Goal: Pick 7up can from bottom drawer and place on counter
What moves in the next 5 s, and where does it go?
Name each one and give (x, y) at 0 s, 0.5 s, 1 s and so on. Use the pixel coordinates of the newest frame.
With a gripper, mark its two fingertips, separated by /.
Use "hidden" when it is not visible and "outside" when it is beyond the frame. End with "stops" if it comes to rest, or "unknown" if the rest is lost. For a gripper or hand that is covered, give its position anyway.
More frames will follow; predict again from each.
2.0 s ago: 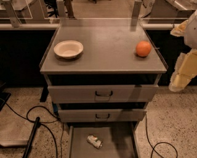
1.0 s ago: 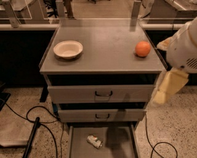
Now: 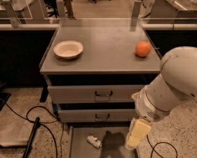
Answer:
robot gripper: (129, 147)/(133, 97) (126, 151)/(130, 110) (123, 155)/(128, 124) (119, 157)/(126, 135) (116, 157)/(124, 138) (112, 157)/(122, 139) (109, 157)/(120, 140) (106, 157)/(118, 139) (105, 157)/(118, 138) (102, 157)/(114, 139) (97, 156)/(109, 138)

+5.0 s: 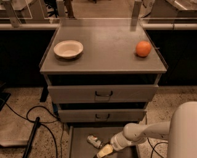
robot gripper: (97, 156)/(109, 138) (97, 156)/(109, 138) (96, 154)/(108, 138) (96, 152)/(107, 137) (96, 150)/(106, 137) (96, 150)/(106, 137) (95, 150)/(104, 137) (93, 150)/(102, 137) (92, 149)/(101, 137) (90, 151)/(99, 138) (88, 152)/(98, 139)

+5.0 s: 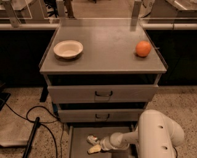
silver 7up can: (95, 142) (94, 142) (93, 142) (93, 142) (92, 143) (92, 143) (91, 143) (93, 143) (95, 142) (99, 141) (101, 140)
robot gripper: (88, 152)/(98, 139) (89, 150)/(97, 139) (91, 148)/(96, 139) (92, 146)/(95, 140) (92, 146)/(95, 141) (92, 146)/(95, 141) (92, 145)/(95, 141) (93, 145)/(96, 140) (95, 145)/(98, 140) (99, 144)/(102, 139) (101, 143)/(104, 138)

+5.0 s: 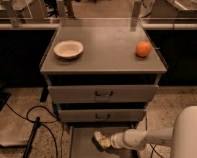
silver 7up can: (101, 140) (103, 140) (106, 139) (108, 136) (109, 133) (111, 127) (113, 123) (115, 115) (119, 101) (121, 91) (124, 81)
robot gripper: (101, 143)/(104, 138) (103, 143)/(106, 137) (106, 142)/(109, 136) (108, 139)/(111, 133) (110, 136)/(112, 131) (111, 131)/(114, 125) (113, 127)/(116, 121) (115, 119)/(118, 113) (119, 106)/(122, 99) (122, 96)/(125, 90) (125, 86)/(127, 80)

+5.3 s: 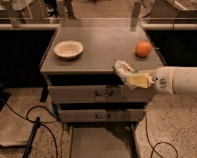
silver 7up can: (126, 75) (122, 65) (119, 54) (118, 52) (117, 43) (115, 39) (113, 39) (111, 40) (109, 43) (107, 45) (105, 48)
robot gripper: (127, 79)/(129, 73) (124, 67)/(127, 63) (120, 56)/(124, 53) (120, 52)/(123, 50) (119, 42)/(122, 42) (116, 37)/(119, 38) (113, 36)/(117, 38) (110, 38)/(114, 40) (108, 41)/(112, 42) (107, 43)/(111, 44) (105, 47)/(109, 47)

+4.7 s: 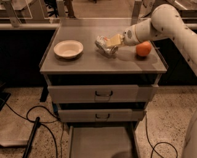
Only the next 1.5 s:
silver 7up can: (106, 46) (104, 49) stops
robot gripper: (106, 44)/(110, 45) (104, 47)/(108, 47) stops

